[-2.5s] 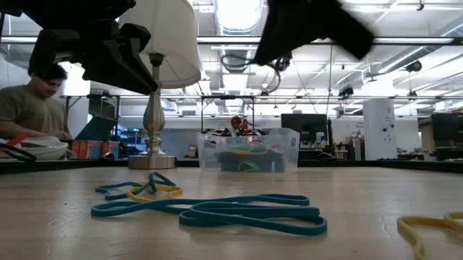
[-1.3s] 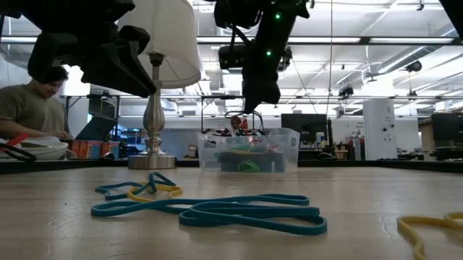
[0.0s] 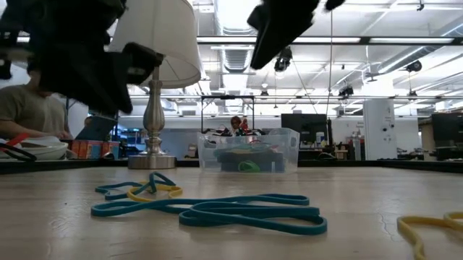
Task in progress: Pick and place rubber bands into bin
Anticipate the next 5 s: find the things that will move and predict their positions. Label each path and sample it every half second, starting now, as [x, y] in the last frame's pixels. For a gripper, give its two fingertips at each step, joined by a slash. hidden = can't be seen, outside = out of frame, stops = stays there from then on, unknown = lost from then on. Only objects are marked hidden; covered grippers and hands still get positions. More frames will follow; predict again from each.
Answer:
teal rubber band: [135, 187] [135, 187] [135, 187] [135, 187] [135, 187] [135, 187] [135, 188] [150, 180] [189, 113] [214, 59] [229, 79]
yellow rubber band: [155, 191] [155, 191] [155, 191] [155, 191] [155, 191] [155, 191] [156, 191] [159, 188] [165, 189] [169, 190] [169, 190]
robot's left gripper: [128, 109]/[117, 110] [147, 150]/[135, 154] [158, 158]/[145, 162] [162, 170]/[149, 176] [167, 173]/[155, 178] [163, 174]/[150, 179] [159, 176]/[157, 177] [182, 149]/[182, 149] [202, 69]/[202, 69] [213, 10]/[213, 10] [228, 40]/[228, 40]
robot's right gripper: [256, 70]/[254, 71] [295, 16]/[290, 18] outside outside stops

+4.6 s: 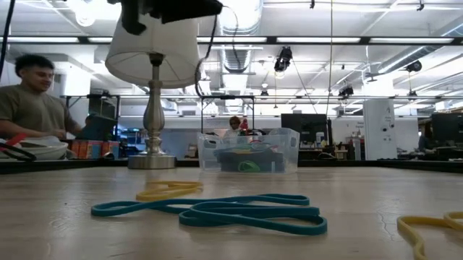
teal rubber band: [216, 52] [233, 85] [246, 120] [248, 129] [250, 138] [250, 141] [250, 141] [250, 141] hidden hidden hidden
robot's left gripper: [218, 10]/[218, 10] [230, 46]/[230, 46] [243, 92]/[243, 92] [247, 108]/[247, 109] [243, 102]/[244, 106] [195, 78]/[188, 78] [141, 51]/[123, 49] [131, 43]/[112, 41] [132, 44]/[112, 42] stops
robot's right gripper: outside outside outside outside outside outside [257, 69]/[251, 72] [254, 102]/[249, 104] [244, 138]/[238, 139] [238, 170]/[229, 169] [248, 185]/[241, 183]

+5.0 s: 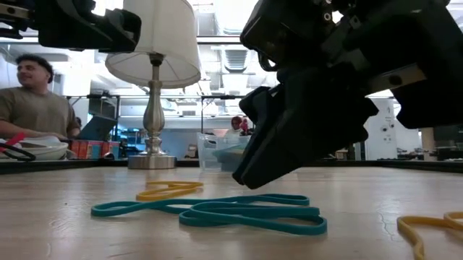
teal rubber band: [200, 204] [210, 173] [220, 141] [227, 113] [222, 100] [231, 105] [237, 122] [242, 137] [242, 142] stops
robot's left gripper: [132, 47]/[112, 44] [131, 48]/[112, 46] [130, 51]/[111, 49] [131, 50]/[111, 48] [131, 50]/[111, 48] [130, 51]/[111, 49] [130, 51]/[111, 49] [130, 52]/[111, 50] [127, 86]/[107, 86] [154, 137]/[134, 141] [176, 178]/[160, 185]
robot's right gripper: [248, 185]/[241, 183] [238, 215]/[233, 212] [242, 189]/[241, 189] [234, 72]/[234, 72] [226, 53]/[226, 53] [238, 91]/[238, 91] [247, 117]/[247, 117] [247, 122]/[249, 120] [242, 119]/[243, 116] [258, 119]/[256, 117] [254, 89]/[252, 88]

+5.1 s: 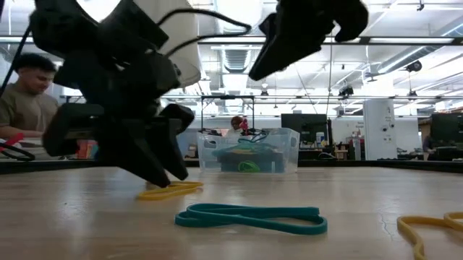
yellow rubber band: [169, 190] [169, 190] [167, 190] [179, 173] [201, 145] [222, 118] [241, 132] [248, 140] stops
robot's left gripper: [182, 179]/[167, 185] [173, 189]/[160, 193] [154, 200]/[154, 200] [174, 155]/[174, 155] [202, 85]/[202, 85] [225, 78]/[225, 78] [244, 120]/[244, 120] [248, 129]/[248, 129] [237, 125]/[238, 130] [192, 103]/[186, 107] [171, 71]/[163, 72]
robot's right gripper: [254, 81]/[252, 81] [259, 59]/[257, 60] [262, 53]/[260, 54] [275, 57]/[272, 58] [316, 59]/[312, 62] [331, 47]/[326, 51] [330, 47]/[325, 50] [330, 48]/[325, 51] [327, 49]/[322, 52] [363, 96]/[352, 100] [447, 146]/[429, 153]

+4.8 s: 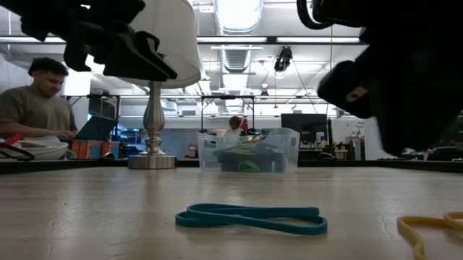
yellow rubber band: [438, 234] [438, 234] [438, 234] [438, 234] [438, 234] [441, 237] [399, 196] [310, 116] [259, 38] [255, 73] [253, 104]
robot's right gripper: [411, 148]/[395, 152] outside [459, 188]/[420, 191] outside/[449, 238] outside outside [377, 170]/[377, 170] [297, 80]/[297, 80] [260, 17]/[260, 17] [248, 51]/[248, 51] [253, 91]/[253, 91]

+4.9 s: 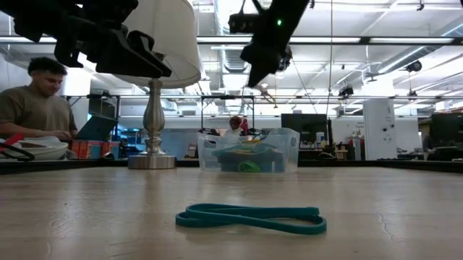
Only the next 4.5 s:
yellow rubber band: [252, 101] [253, 115] [253, 129] [253, 137] stops
teal rubber band: [251, 218] [251, 218] [251, 218] [251, 218] [251, 218] [251, 218] [251, 218] [251, 218] [252, 217] [258, 211]
robot's left gripper: [169, 73]/[161, 74] [169, 74]/[160, 74] [169, 73]/[160, 74] [167, 77]/[158, 78] [164, 92]/[152, 93] [162, 84]/[134, 84] [189, 124]/[153, 129] [198, 159]/[141, 171] [229, 212]/[182, 230] [235, 210]/[226, 215]
robot's right gripper: [251, 84]/[251, 84] [253, 110]/[253, 110] [257, 126]/[257, 126] [251, 124]/[254, 123] [258, 90]/[260, 90] [279, 66]/[275, 68] [329, 67]/[320, 68] [325, 43]/[319, 46] stops

